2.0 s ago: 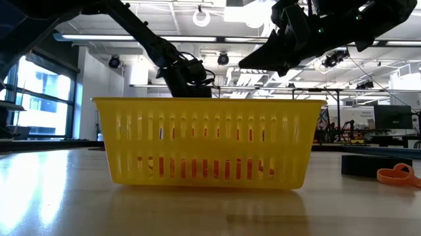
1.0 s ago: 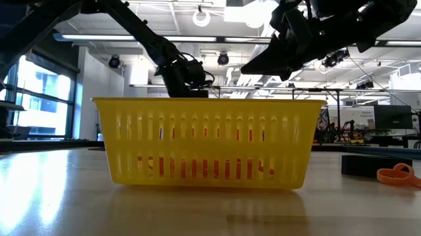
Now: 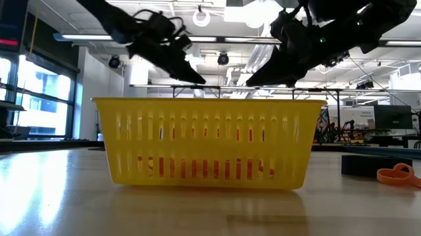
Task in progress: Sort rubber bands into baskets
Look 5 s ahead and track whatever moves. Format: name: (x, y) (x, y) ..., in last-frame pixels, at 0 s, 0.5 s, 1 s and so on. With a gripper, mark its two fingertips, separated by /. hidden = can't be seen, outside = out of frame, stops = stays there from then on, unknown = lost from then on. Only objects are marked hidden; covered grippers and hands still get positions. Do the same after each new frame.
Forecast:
robot's left gripper: (205, 82)/(205, 82) (181, 66)/(181, 66) (154, 51)/(154, 51) (54, 57)/(54, 57) outside outside outside outside outside outside (105, 71)/(105, 71)
robot's right gripper: (247, 84)/(247, 84) (247, 83)/(247, 83) (247, 84)/(247, 84) (247, 85)/(247, 85) (249, 88)/(249, 88) (250, 90)/(250, 90) (251, 92)/(251, 92) (252, 94)/(252, 94) (251, 117)/(251, 117) (248, 117)/(248, 117) (252, 115)/(252, 115)

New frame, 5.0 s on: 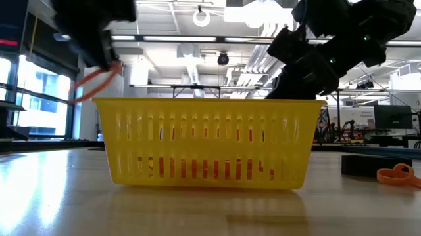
orange rubber band: (98, 81) (129, 94) (161, 107) (185, 120) (179, 138) (173, 156) (170, 167) stops
robot's left gripper: (105, 71)/(105, 71) (182, 61)/(182, 61) (207, 78)/(207, 78) (199, 106)/(198, 105) (210, 69)/(204, 63) (182, 70)/(180, 64) (126, 109)/(128, 108) (108, 136)/(111, 136) (101, 150)/(105, 151) (108, 148)/(108, 148) (144, 115)/(144, 115)
robot's right gripper: (252, 115)/(252, 115) (257, 110)/(257, 110) (259, 107)/(259, 107) stops

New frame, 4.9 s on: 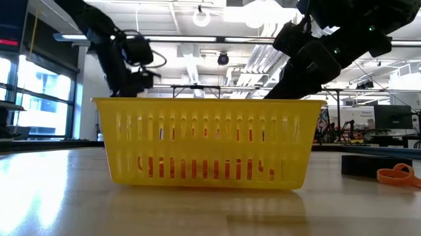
thin black rubber band: hidden (160, 108) (179, 76) (197, 82) (201, 85) hidden hidden hidden hidden hidden hidden
robot's left gripper: (135, 126)/(135, 126) (161, 88)/(161, 88) (184, 45)/(184, 45) (202, 54)/(202, 54) (208, 61)/(208, 61) (213, 100)/(213, 100) (215, 106)/(215, 105) (237, 85)/(237, 82) (248, 72)/(249, 68) (234, 82)/(234, 79) (209, 49)/(208, 45)
robot's right gripper: (259, 107)/(259, 107) (265, 96)/(265, 96) (271, 87)/(271, 87) (271, 87)/(271, 87) (271, 87)/(271, 87) (272, 88)/(272, 88) (272, 88)/(272, 88) (272, 88)/(272, 88) (270, 89)/(270, 89) (272, 95)/(272, 95) (281, 106)/(287, 107)

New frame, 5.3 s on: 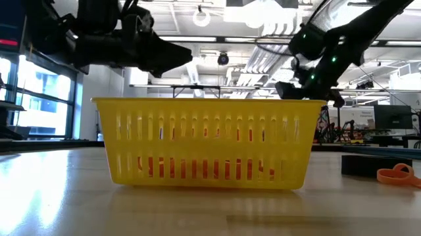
robot's left gripper: (193, 58)/(192, 53) (192, 56)/(191, 51) (192, 56)/(191, 51) (192, 58)/(191, 53) (192, 60)/(191, 55) (192, 63)/(191, 58) (187, 69)/(186, 65) (169, 71)/(168, 67) stops
robot's right gripper: (285, 116)/(298, 117) (292, 136)/(308, 138) (288, 144)/(303, 145) (290, 149)/(302, 148) (297, 152)/(298, 151) (290, 147)/(290, 147) (277, 126)/(277, 126) (245, 106)/(245, 106) (224, 101)/(224, 101) (216, 124)/(216, 124) (223, 126)/(223, 126)

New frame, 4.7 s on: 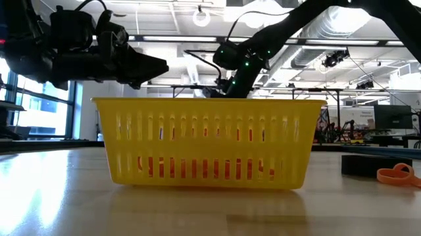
robot's left gripper: (169, 69)/(167, 64) (169, 68)/(167, 64) (169, 68)/(167, 63) (169, 68)/(167, 63) (169, 71)/(167, 67) (169, 70)/(168, 65) (170, 69)/(168, 65) (176, 68)/(175, 64) (175, 69)/(175, 69) (173, 74)/(173, 74) (173, 74)/(173, 74)
robot's right gripper: (220, 124)/(220, 124) (224, 126)/(224, 126) (223, 127)/(226, 127) (219, 114)/(222, 114) (205, 108)/(205, 108) (203, 109)/(203, 109) (206, 92)/(206, 92) (225, 80)/(225, 80) (230, 71)/(230, 71) (246, 84)/(246, 84) (277, 83)/(275, 88)

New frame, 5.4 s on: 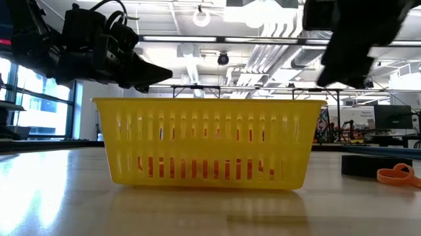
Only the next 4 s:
orange rubber band: (401, 176) (401, 176) (401, 176) (395, 169) (370, 131) (278, 55) (248, 68) (216, 83) (217, 87)
robot's right gripper: (322, 67)/(319, 84) (414, 91)/outside outside (402, 178)/(410, 189) (364, 114)/(364, 115) (270, 30)/(270, 30) (249, 67)/(249, 67) (216, 72)/(216, 72) (215, 76)/(215, 76)

